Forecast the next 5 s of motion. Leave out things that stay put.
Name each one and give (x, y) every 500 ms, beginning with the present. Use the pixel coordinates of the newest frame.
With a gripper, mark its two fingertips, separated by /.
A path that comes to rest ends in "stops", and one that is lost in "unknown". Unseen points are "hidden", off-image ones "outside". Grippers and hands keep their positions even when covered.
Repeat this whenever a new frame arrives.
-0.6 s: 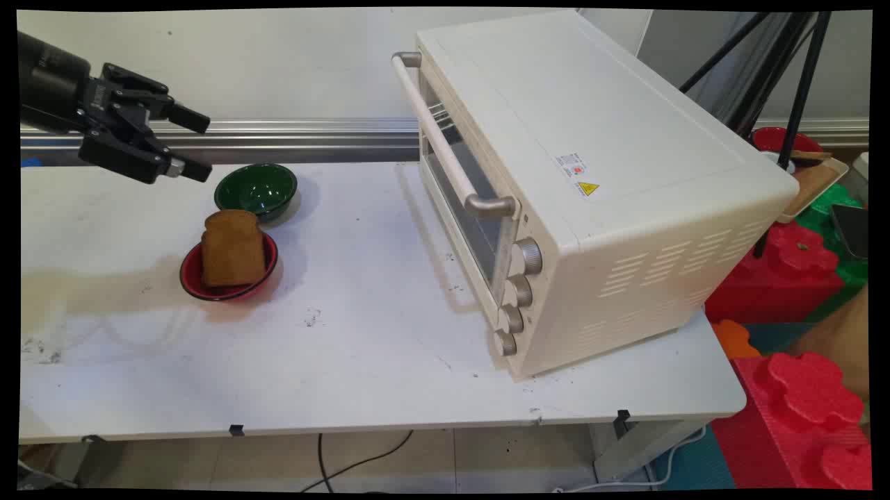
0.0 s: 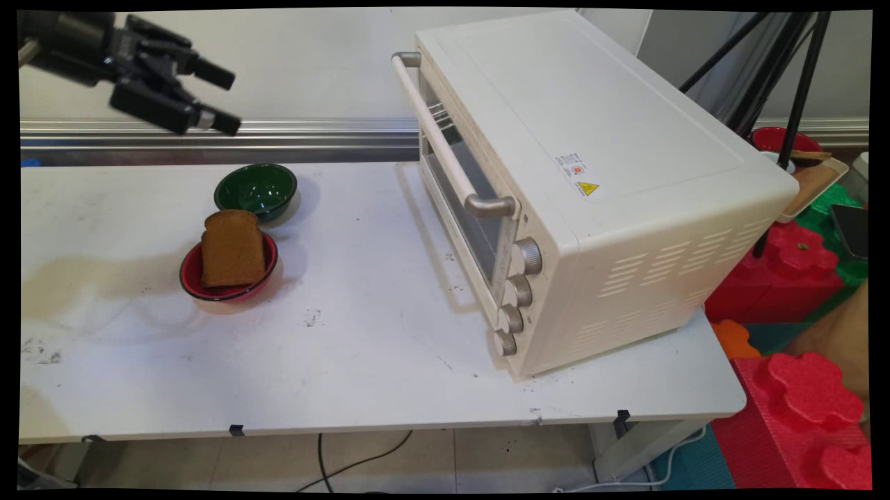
toaster oven glass door with handle: (458, 178) (458, 178) (458, 178) (458, 178) (458, 178) (458, 178) (454, 179) (447, 181) (436, 185) (419, 195) (400, 209)
black robot gripper: (236, 126)/(231, 81) (306, 110)/(294, 69) (375, 94)/(357, 57) (418, 108)/(399, 72) (442, 109)/(424, 86) (453, 114)/(439, 102) (451, 125)/(440, 117) (438, 135)/(428, 127) (420, 149)/(411, 141) (388, 175)/(380, 166) (358, 215)/(351, 205)

